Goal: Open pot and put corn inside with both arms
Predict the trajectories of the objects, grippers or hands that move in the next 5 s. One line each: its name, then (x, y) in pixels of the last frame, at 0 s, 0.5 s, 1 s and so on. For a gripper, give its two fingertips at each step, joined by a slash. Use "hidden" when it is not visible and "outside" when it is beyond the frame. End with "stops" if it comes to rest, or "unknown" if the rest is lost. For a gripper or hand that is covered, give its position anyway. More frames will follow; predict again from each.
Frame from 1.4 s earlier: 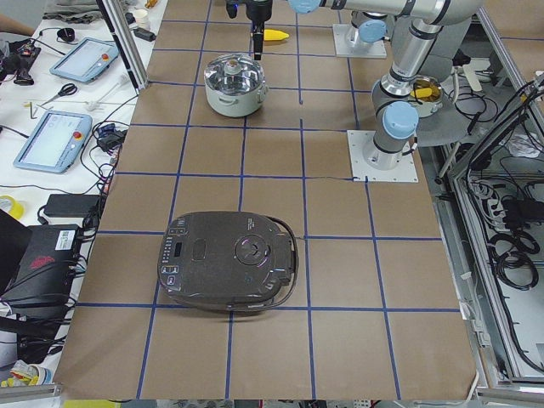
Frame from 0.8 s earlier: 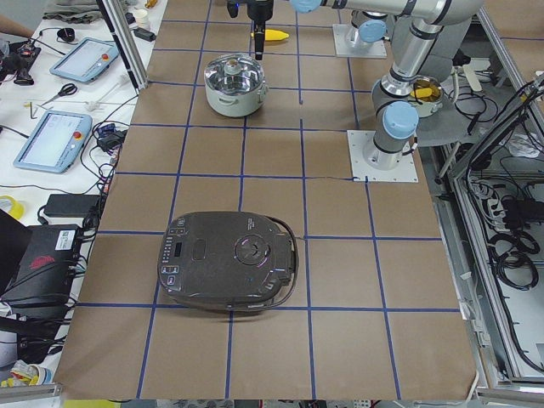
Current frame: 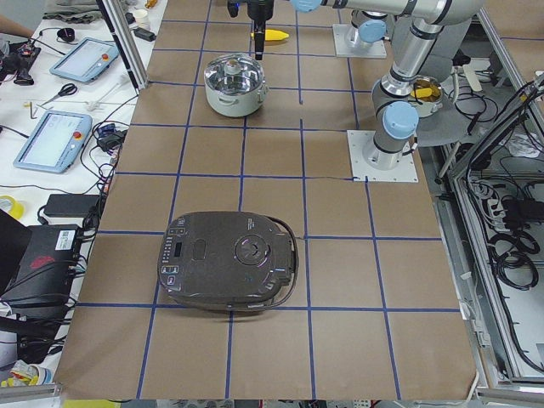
glass pot lid: (234, 73) (234, 73) (234, 73) (234, 73) (234, 73) (234, 73) (234, 73) (234, 73) (231, 86) (228, 103) (227, 122)
right gripper: (258, 60)/(258, 55) (258, 61)/(258, 56) (251, 59)/(251, 54) (242, 58)/(242, 52) (236, 64)/(236, 59) (232, 72)/(232, 66) (232, 72)/(232, 67) (231, 71)/(231, 67) (228, 84)/(228, 80) (225, 100)/(225, 96) (224, 119)/(224, 115)

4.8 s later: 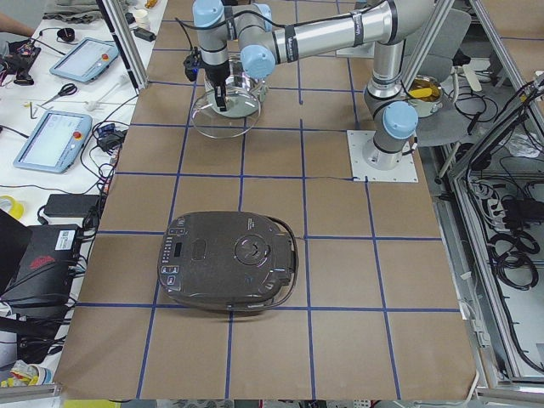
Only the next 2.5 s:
glass pot lid: (225, 114) (232, 139) (238, 164) (243, 177) stops
right gripper: (223, 111)/(223, 107) (228, 137)/(228, 132) (234, 163)/(234, 158) (239, 176)/(239, 170) (237, 165)/(237, 159) (228, 134)/(228, 128)
left gripper: outside outside (225, 71)/(226, 65) (228, 44)/(228, 39) (230, 14)/(231, 9) outside

